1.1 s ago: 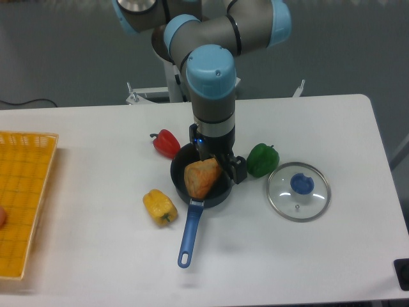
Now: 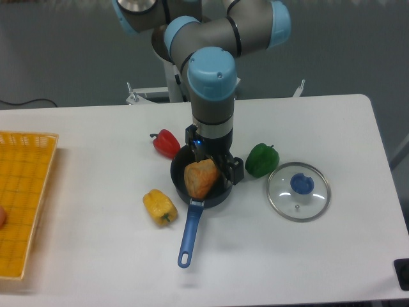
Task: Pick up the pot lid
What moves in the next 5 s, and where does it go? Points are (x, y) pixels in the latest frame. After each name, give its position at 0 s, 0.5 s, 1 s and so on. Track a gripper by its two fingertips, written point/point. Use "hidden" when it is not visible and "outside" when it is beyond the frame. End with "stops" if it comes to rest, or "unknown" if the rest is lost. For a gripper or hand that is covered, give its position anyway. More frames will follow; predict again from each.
gripper: (228, 184)/(202, 161) (230, 183)/(203, 160) (263, 178)/(232, 158) (298, 179)/(268, 158) (318, 186)/(287, 167) (324, 190)/(293, 172) (323, 195)/(293, 177) (320, 195)/(290, 177) stops

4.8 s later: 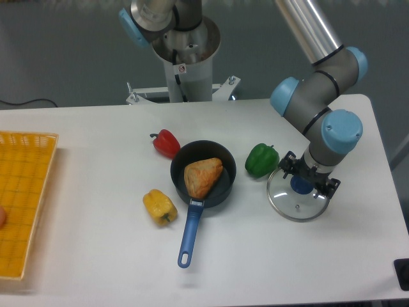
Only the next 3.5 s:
glass pot lid with blue knob: (298, 192) (298, 192) (298, 192) (299, 192) (299, 193) (297, 185) (290, 174) (275, 170)
gripper: (317, 195)/(287, 177) (317, 194)/(288, 175) (316, 194)/(289, 177) (313, 194)/(291, 179) (309, 192)/(294, 183) (312, 191)/(298, 182) (302, 172)/(288, 162) (280, 167)/(266, 157)

